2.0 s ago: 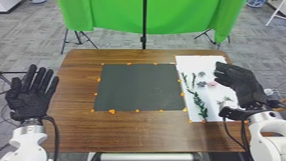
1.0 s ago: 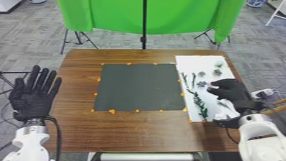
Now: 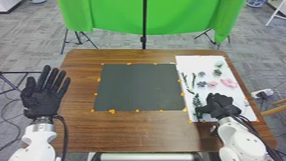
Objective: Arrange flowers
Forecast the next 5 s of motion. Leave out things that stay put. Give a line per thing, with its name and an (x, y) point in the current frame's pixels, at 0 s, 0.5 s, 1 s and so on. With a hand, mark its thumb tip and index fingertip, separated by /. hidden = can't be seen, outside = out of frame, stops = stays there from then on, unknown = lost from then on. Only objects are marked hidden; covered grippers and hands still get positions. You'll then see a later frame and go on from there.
leafy green sprig: (198, 106) (195, 107) (193, 106) (171, 86) (130, 95) (124, 96) (119, 97) (113, 99) stops
left hand: (31, 78)/(47, 67) (32, 79)/(49, 67) (32, 80)/(49, 68) (25, 83)/(42, 72) (34, 81)/(50, 71) (34, 82)/(49, 72) (33, 84)/(49, 73) (33, 85)/(48, 74) (28, 84)/(44, 72) stops
right hand: (198, 110)/(208, 99) (195, 110)/(200, 100) (194, 109)/(197, 102) (172, 89)/(174, 83) (133, 91)/(134, 84) (131, 89)/(134, 82) (129, 88)/(133, 80) (127, 86)/(133, 78) (202, 78)/(213, 72) (238, 98)/(252, 90) (238, 106)/(247, 99)

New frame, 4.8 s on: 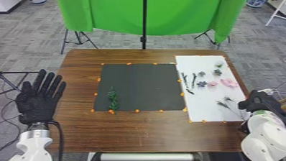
thin branched stem with buds: (234, 107) (230, 106) (221, 104) (189, 101) (156, 98) (137, 97) stops
left hand: (26, 83)/(43, 71) (27, 83)/(43, 72) (28, 83)/(45, 72) (36, 80)/(52, 70) (44, 77)/(59, 67) (50, 75)/(66, 66) (51, 77)/(66, 67) (47, 79)/(62, 70) (43, 82)/(58, 72) (43, 83)/(58, 73) (44, 84)/(60, 74)
right hand: (240, 106)/(249, 98) (235, 106)/(243, 99) (225, 105)/(232, 100) (192, 102)/(197, 96) (159, 99)/(163, 92) (137, 97)/(141, 90) (142, 96)/(147, 89) (159, 90)/(167, 83) (177, 84)/(187, 76) (185, 82)/(191, 74) (188, 83)/(189, 75)

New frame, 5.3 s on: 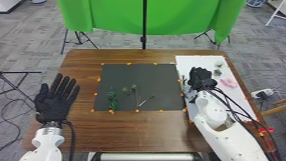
dark green forked sprig: (189, 85) (189, 86) (188, 86) (188, 87) (182, 84) (173, 81) (170, 87) (166, 93) (164, 98) stops
left hand: (45, 85)/(60, 75) (45, 85)/(60, 75) (45, 86)/(61, 76) (46, 86)/(61, 77) (45, 88)/(60, 78) (45, 88)/(61, 78) (45, 88)/(61, 78) (46, 88)/(61, 79) (46, 88)/(62, 79) (46, 89)/(61, 80) (44, 90)/(59, 81)
right hand: (189, 84)/(190, 76) (188, 85)/(189, 78) (187, 87)/(188, 79) (186, 87)/(190, 80) (188, 79)/(191, 76) (172, 75)/(176, 72) (174, 82)/(179, 79) (176, 90)/(182, 86) (176, 97)/(182, 93) (169, 104)/(173, 99) (172, 99)/(177, 94)

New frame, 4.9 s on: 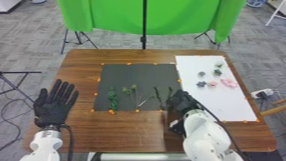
blue-grey flower: (202, 84) hidden (202, 84) hidden hidden hidden hidden hidden hidden hidden (118, 85)
left hand: (44, 90)/(59, 80) (43, 90)/(58, 81) (43, 90)/(58, 81) (43, 90)/(58, 80) (42, 89)/(58, 80) (42, 89)/(57, 79) (43, 86)/(58, 76) (48, 83)/(63, 74) (50, 83)/(64, 73) (50, 83)/(63, 74) (40, 89)/(55, 80)
right hand: (167, 103)/(172, 98) (192, 84)/(196, 77) (198, 86)/(199, 77) (192, 86)/(193, 76) (180, 84)/(180, 76) (155, 78)/(154, 71) (98, 88)/(95, 80) (99, 100)/(96, 93) (98, 100)/(95, 92) (100, 99)/(98, 91) (120, 81)/(118, 69)

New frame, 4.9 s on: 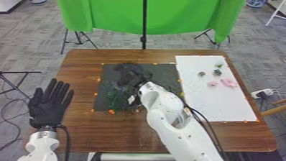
blue-grey flower: (118, 85) hidden (145, 91) (144, 92) (143, 92) (143, 93) hidden hidden hidden (99, 101) (99, 101)
left hand: (39, 89)/(55, 80) (42, 89)/(56, 79) (42, 89)/(56, 79) (43, 89)/(57, 80) (44, 89)/(58, 80) (44, 88)/(59, 79) (45, 85)/(60, 77) (45, 82)/(60, 75) (45, 83)/(60, 75) (44, 85)/(59, 77) (41, 87)/(56, 78)
right hand: (118, 82)/(115, 69) (129, 76)/(129, 69) (140, 84)/(142, 73) (140, 88)/(141, 78) (141, 93)/(141, 84) (134, 96)/(132, 87) (115, 97)/(113, 88) (97, 98)/(93, 89) (97, 97)/(94, 88) (108, 94)/(107, 86) (147, 90)/(148, 81)

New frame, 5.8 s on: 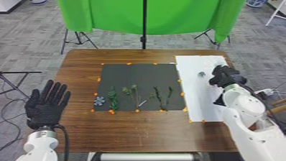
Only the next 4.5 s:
small pink flower: (213, 84) hidden hidden hidden hidden hidden hidden (113, 85) stops
left hand: (36, 91)/(51, 81) (39, 91)/(54, 82) (38, 92)/(53, 82) (42, 91)/(56, 81) (44, 85)/(59, 76) (46, 84)/(60, 74) (45, 85)/(60, 75) (38, 88)/(53, 78) (30, 88)/(46, 78) (30, 86)/(46, 76)
right hand: (210, 82)/(214, 74) (209, 89)/(211, 82) (186, 82)/(187, 75) (129, 73)/(127, 66) (111, 80)/(107, 71) (112, 85)/(110, 77) (115, 84)/(113, 72) (152, 77)/(152, 62) (210, 75)/(213, 62) (224, 86)/(227, 74)

